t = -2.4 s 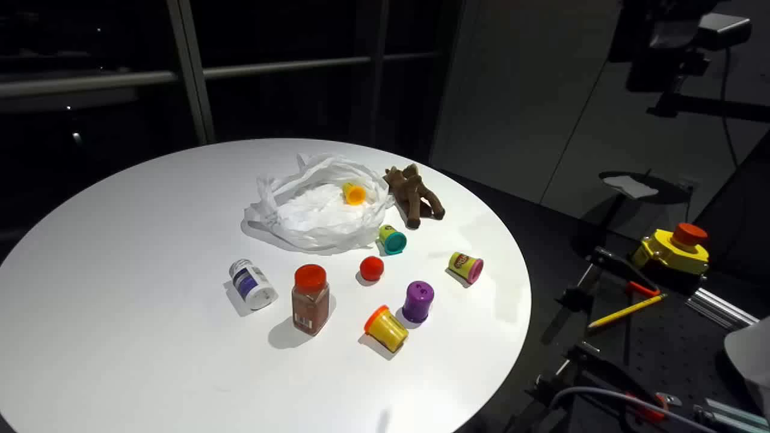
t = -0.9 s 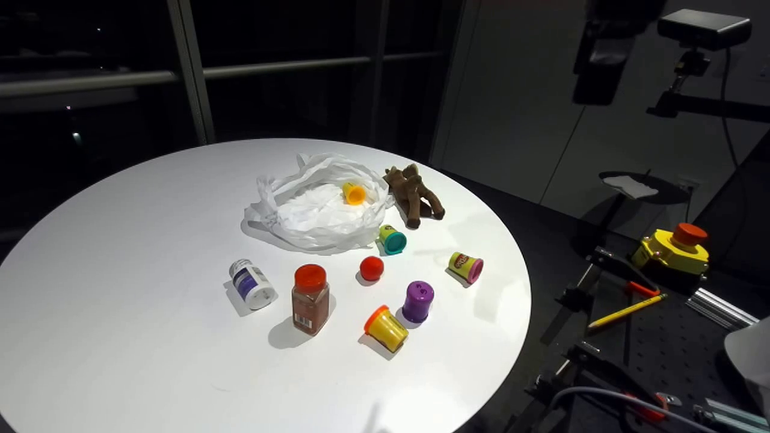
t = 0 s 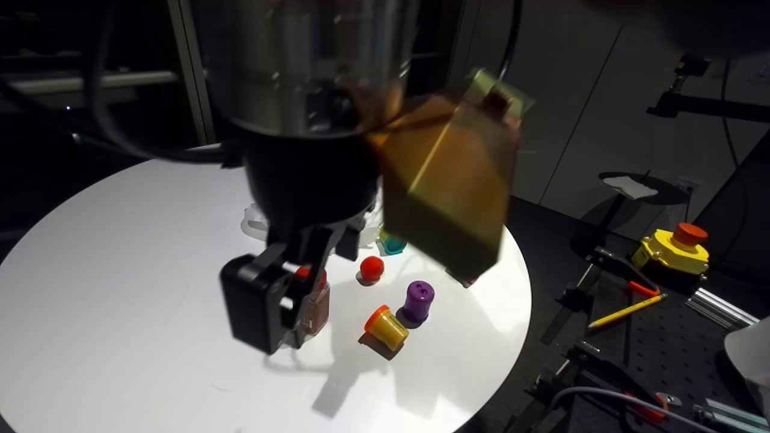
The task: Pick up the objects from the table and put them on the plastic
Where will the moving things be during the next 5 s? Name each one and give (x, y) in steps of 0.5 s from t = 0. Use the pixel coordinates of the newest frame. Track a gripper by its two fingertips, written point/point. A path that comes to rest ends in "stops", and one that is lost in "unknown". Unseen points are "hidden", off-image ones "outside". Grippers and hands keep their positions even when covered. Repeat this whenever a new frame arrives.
spice jar with red lid: (310, 300) (310, 300) (310, 300) (310, 300) (310, 300) (310, 300) (309, 302) (311, 286) (317, 256) (326, 235) (334, 213)
gripper: (342, 257)/(291, 335) (300, 269)/(246, 331) (331, 246)/(291, 294) (348, 244)/(317, 286) (343, 254)/(310, 293) (338, 263)/(305, 303) (322, 267)/(295, 298) (320, 276)/(302, 297) (334, 195)/(316, 209) (362, 162)/(343, 170) (351, 184)/(332, 191)

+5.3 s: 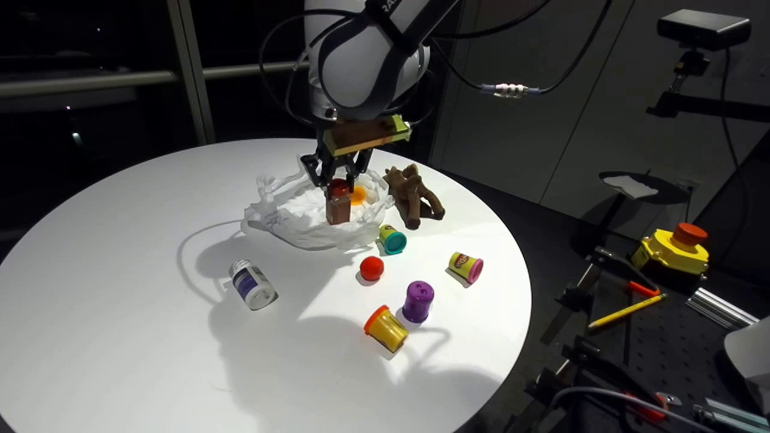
white bottle with purple label: (251, 284) (251, 284) (251, 284) (251, 284) (251, 284) (253, 283) (256, 281) (271, 232) (301, 200) (311, 203) (309, 212)
gripper: (349, 191)/(329, 197) (352, 189)/(318, 200) (312, 159)/(262, 172) (285, 227)/(228, 251) (287, 265)/(237, 293) (283, 266)/(236, 294) (269, 273)/(242, 288) (276, 228)/(252, 238) (318, 190)/(296, 196) (326, 190)/(304, 194) (327, 173)/(286, 177)

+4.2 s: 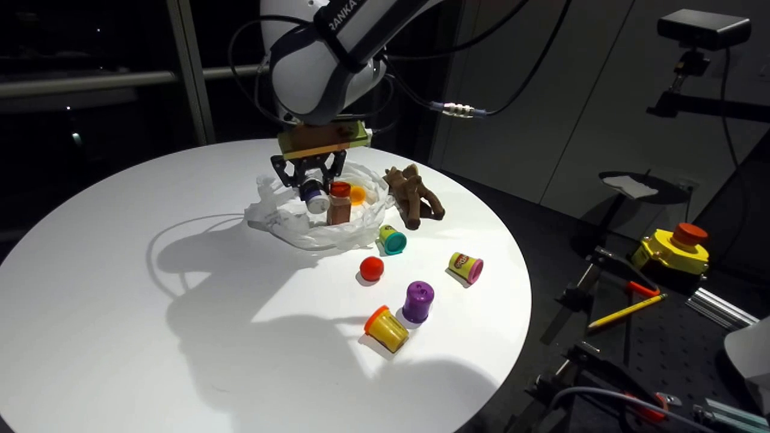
white bottle with purple label: (313, 195) (310, 209) stops
red ball: (372, 268) (372, 268) (372, 268) (372, 268) (372, 268) (372, 268) (372, 268) (372, 268) (372, 268) (371, 270) (362, 250)
gripper: (325, 192)/(304, 197) (327, 184)/(298, 188) (325, 166)/(282, 170) (335, 167)/(287, 176) (374, 217)/(324, 235) (419, 262)/(374, 284) (417, 257)/(374, 276) (403, 260)/(363, 277) (395, 265)/(356, 281) (384, 265)/(357, 275) (378, 265)/(356, 272)

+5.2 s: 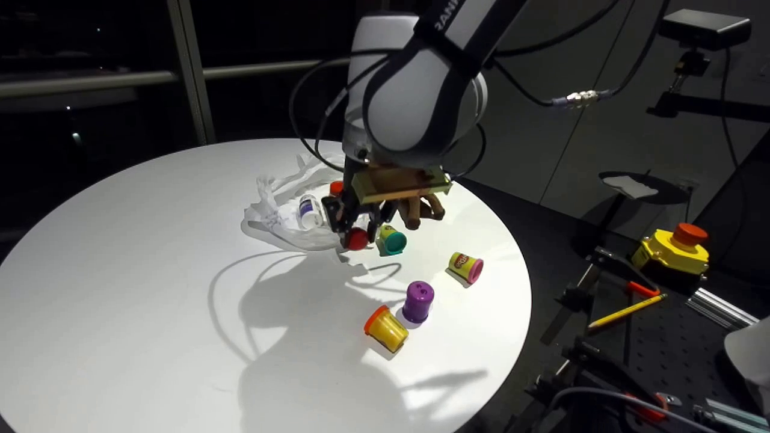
red ball: (356, 238) (330, 175) (326, 165) (347, 179) (368, 202) stops
gripper: (368, 239)/(345, 244) (341, 172)/(317, 172) (336, 167)/(314, 168) (348, 154)/(316, 158) (336, 138)/(294, 141) (350, 150)/(301, 158) (419, 209)/(373, 231) (472, 268)/(431, 295) (469, 278)/(430, 304) (451, 292)/(413, 317) (442, 293)/(405, 315)

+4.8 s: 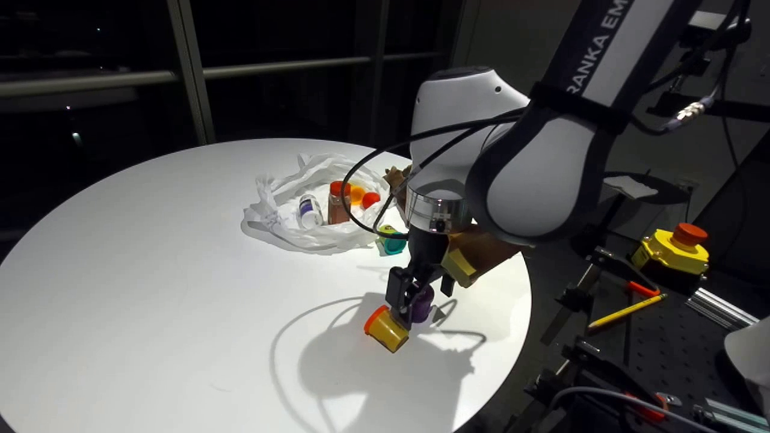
purple shaker: (417, 302) (417, 299) (416, 290) (401, 237) (387, 183) (376, 162) (370, 177) (363, 191) (356, 205) stops
gripper: (444, 295)/(406, 319) (435, 297)/(410, 312) (428, 283)/(407, 293) (418, 177)/(397, 182) (391, 151)/(370, 154) (382, 172)/(362, 174) (379, 186)/(359, 185) (373, 192)/(353, 190) (366, 203)/(342, 200) (368, 192)/(331, 188) (368, 154)/(326, 149)

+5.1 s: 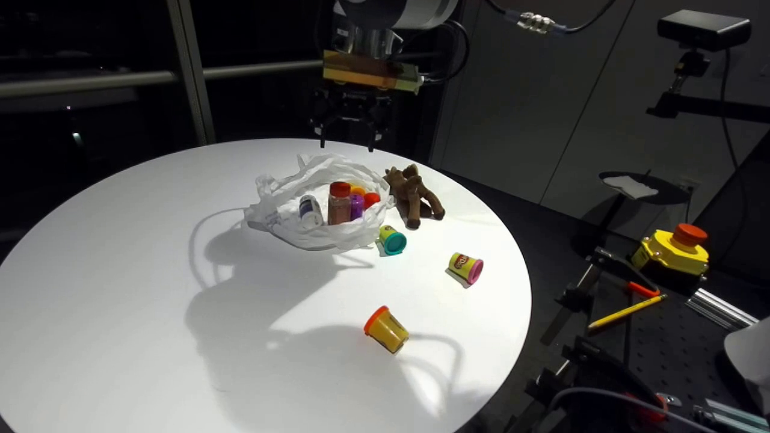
yellow tub with orange lid: (386, 328) (386, 328) (386, 328) (386, 328) (386, 328) (386, 329) (385, 327) (370, 270) (347, 192) (333, 166) (325, 150)
gripper: (369, 149)/(324, 146) (368, 214)/(313, 230) (405, 317)/(367, 376) (407, 295)/(385, 348) (410, 300)/(390, 346) (398, 308)/(376, 350) (386, 323)/(373, 347) (375, 274)/(360, 294) (352, 173)/(330, 181) (343, 158)/(320, 162) (333, 153)/(311, 155)

